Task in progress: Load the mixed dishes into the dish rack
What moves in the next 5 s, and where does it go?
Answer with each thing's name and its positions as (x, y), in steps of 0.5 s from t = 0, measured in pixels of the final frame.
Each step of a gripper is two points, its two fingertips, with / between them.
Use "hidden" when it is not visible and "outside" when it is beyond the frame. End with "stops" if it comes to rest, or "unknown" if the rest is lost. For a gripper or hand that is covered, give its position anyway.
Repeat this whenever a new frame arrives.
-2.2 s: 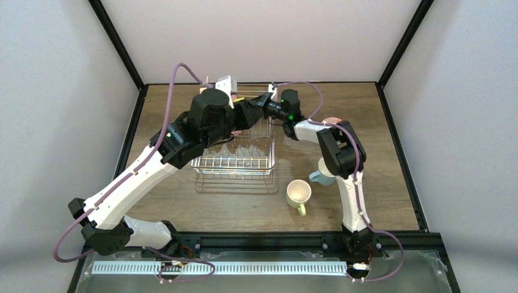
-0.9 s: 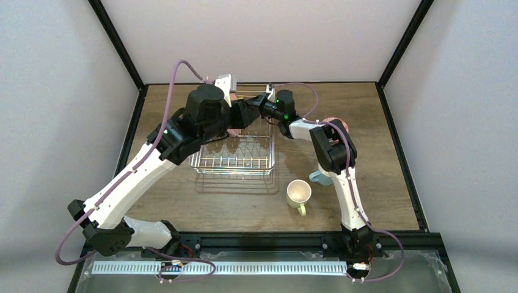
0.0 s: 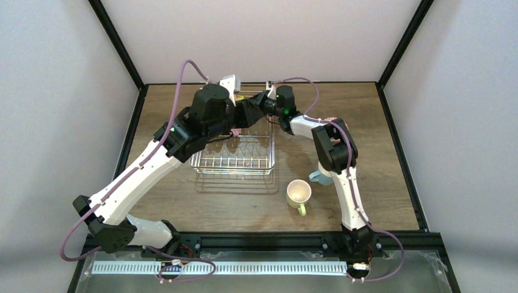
yellow-green bowl: (242, 108) (243, 108) (244, 108) (245, 109) (247, 109) (248, 110) (249, 110) hidden hidden (253, 111) (253, 111)
left gripper: (265, 113)/(264, 116) (267, 113)/(266, 117) (268, 113)/(267, 117) (268, 113)/(268, 117) (270, 113)/(269, 117) (271, 113)/(270, 116) (272, 113)/(271, 116) (272, 112)/(271, 115) (272, 111)/(271, 114) (273, 113)/(272, 117) (276, 118)/(275, 121)
right gripper: (244, 100)/(245, 104) (244, 100)/(245, 104) (246, 101)/(246, 104) (247, 101)/(247, 105) (248, 101)/(248, 105) (246, 100)/(250, 107) (245, 99)/(251, 108) (244, 99)/(253, 108) (249, 94)/(257, 101) (270, 85)/(277, 89) (297, 98)/(305, 102)

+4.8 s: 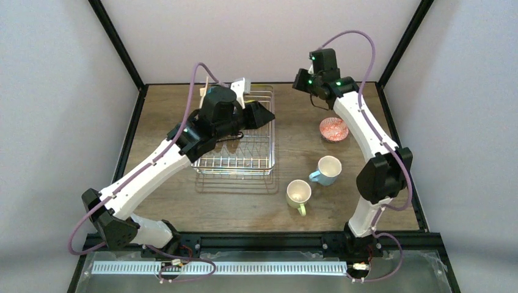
blue-and-white patterned bowl with red interior: (333, 130) (333, 130) (333, 130) (333, 130) (333, 130) (336, 130) (318, 117) (286, 94) (261, 95) (245, 96) (242, 96)
left gripper: (275, 116)/(274, 119) (277, 121)/(276, 124) (276, 121)/(276, 125) (276, 122)/(275, 125) (278, 122)/(277, 125) (278, 122)/(277, 125) (274, 120)/(273, 123) (268, 117)/(267, 120) (264, 116)/(263, 119) stops
right gripper: (292, 86)/(299, 89) (305, 117)/(314, 121) (307, 121)/(318, 125) (309, 125)/(321, 130) (312, 126)/(324, 132) (319, 128)/(325, 131) (306, 114)/(309, 116) (278, 89)/(281, 91) (258, 90)/(260, 92) (245, 90)/(246, 93) (243, 89)/(243, 93)

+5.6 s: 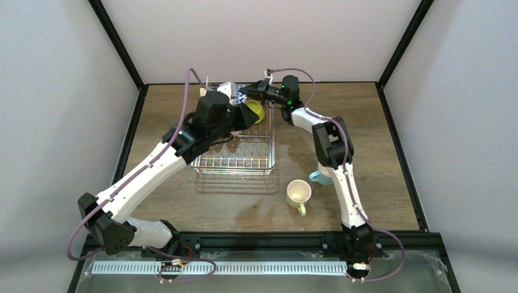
blue-and-white patterned bowl with red interior: (238, 96) (238, 98) (238, 100) (239, 102) (240, 103) (242, 102) (250, 107) stops
left gripper: (260, 117)/(259, 120) (259, 116)/(258, 119) (259, 116)/(258, 119) (259, 116)/(258, 119) (260, 116)/(260, 120) (263, 117)/(262, 120) (264, 117)/(263, 121) (264, 117)/(263, 121) (263, 121)/(262, 124) (259, 133)/(258, 136) (250, 148)/(249, 151)
right gripper: (240, 89)/(240, 92) (238, 91)/(239, 94) (238, 94)/(239, 97) (239, 97)/(240, 100) (241, 96)/(244, 100) (247, 93)/(250, 97) (250, 92)/(254, 96) (254, 92)/(259, 97) (265, 91)/(270, 95) (295, 102)/(300, 105) (310, 125)/(316, 130)

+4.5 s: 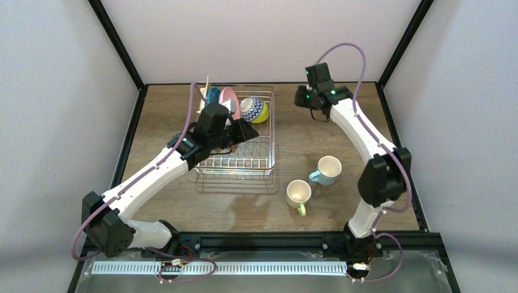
yellow-green bowl: (258, 112) (258, 112) (258, 112) (258, 112) (258, 112) (258, 112) (258, 112) (258, 112) (258, 112) (263, 113) (272, 115)
blue-and-white patterned bowl with red interior: (253, 108) (253, 108) (253, 108) (253, 108) (253, 108) (253, 108) (253, 108) (253, 108) (253, 108) (258, 109) (267, 111)
wire dish rack: (236, 136) (236, 136) (236, 136) (236, 136) (236, 136) (236, 136) (236, 136) (236, 136) (236, 136) (240, 136) (248, 136)
pink plate: (230, 111) (230, 111) (230, 111) (230, 111) (230, 111) (230, 111) (230, 111) (230, 111) (230, 111) (235, 111) (244, 111)
teal dotted plate: (216, 111) (216, 111) (216, 111) (216, 111) (216, 111) (216, 111) (216, 111) (216, 111) (216, 111) (221, 110) (230, 109)
tan plate: (206, 107) (206, 107) (206, 107) (206, 107) (206, 107) (206, 107) (206, 107) (206, 107) (206, 107) (212, 106) (222, 104)
left gripper: (259, 133)/(258, 136) (250, 148)/(249, 151) (231, 162)/(230, 165) (226, 169)/(225, 172) (226, 169)/(225, 173) (227, 169)/(226, 173) (228, 168)/(227, 171) (229, 167)/(228, 170) (230, 166)/(229, 169) (230, 164)/(229, 167) (228, 162)/(226, 165)
right gripper: (295, 102)/(300, 105) (310, 125)/(316, 130) (287, 107)/(293, 111) (273, 99)/(280, 103) (272, 104)/(279, 107) (273, 102)/(280, 105) (274, 98)/(281, 101) (272, 98)/(279, 101) (270, 101)/(277, 104) (275, 105)/(282, 108) (285, 109)/(289, 112)

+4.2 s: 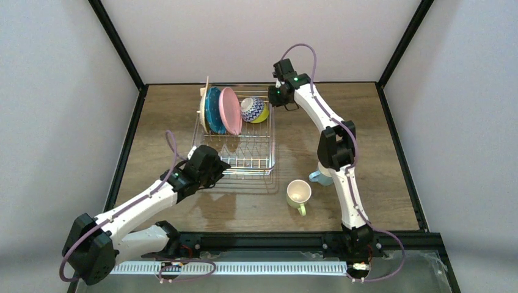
yellow-green bowl: (258, 112) (267, 114) (275, 115) (284, 117) (295, 121) (301, 116) (305, 116) stops
blue-and-white patterned bowl with red interior: (253, 108) (262, 110) (271, 112) (280, 113) (293, 116) (299, 112) (304, 112) stops
wire dish rack: (236, 136) (243, 136) (251, 135) (259, 135) (271, 134) (277, 130) (279, 128) stops
pink plate: (230, 111) (239, 111) (248, 111) (257, 111) (270, 110) (278, 103) (283, 102) stops
teal dotted plate: (216, 111) (225, 110) (233, 109) (242, 108) (257, 105) (266, 97) (272, 96) (276, 95) stops
tan plate: (206, 107) (216, 105) (226, 104) (236, 102) (251, 99) (261, 91) (267, 89) (271, 88) stops
left gripper: (231, 165)/(230, 168) (229, 163)/(228, 166) (227, 161)/(226, 164) (226, 159)/(223, 162) (227, 154)/(225, 156) (229, 139)/(227, 142) (229, 133)/(226, 135) (233, 124)/(229, 128) (235, 115)/(228, 122) (245, 126)/(241, 130) (266, 149)/(264, 153)
right gripper: (270, 103)/(277, 106) (279, 107)/(285, 110) (288, 111)/(292, 113) (298, 115)/(300, 117) (307, 124)/(309, 125) (308, 124)/(310, 125) (308, 127)/(310, 128) (310, 127)/(314, 130) (312, 120)/(319, 125) (317, 132)/(323, 136) (319, 160)/(325, 163)

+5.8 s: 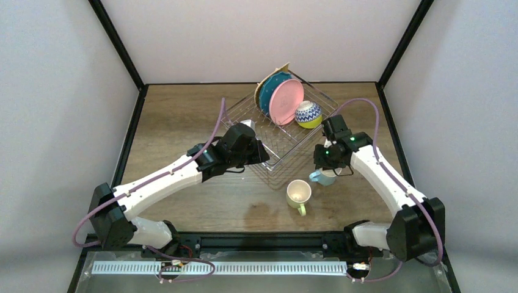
light blue mug: (327, 171) (328, 168) (329, 165) (327, 160) (315, 148) (303, 135) (292, 125) (286, 124) (284, 123) stops
left gripper: (270, 157)/(267, 160) (271, 158)/(269, 161) (272, 158)/(270, 161) (274, 156)/(272, 160) (278, 145)/(276, 152) (282, 134)/(279, 143) (286, 125)/(283, 137) (288, 125)/(284, 137) stops
right gripper: (316, 167)/(325, 170) (317, 164)/(324, 167) (318, 162)/(323, 164) (317, 157)/(321, 159) (309, 146)/(312, 148) (300, 135)/(303, 137) (292, 125)/(295, 127) (287, 123)/(291, 125) stops

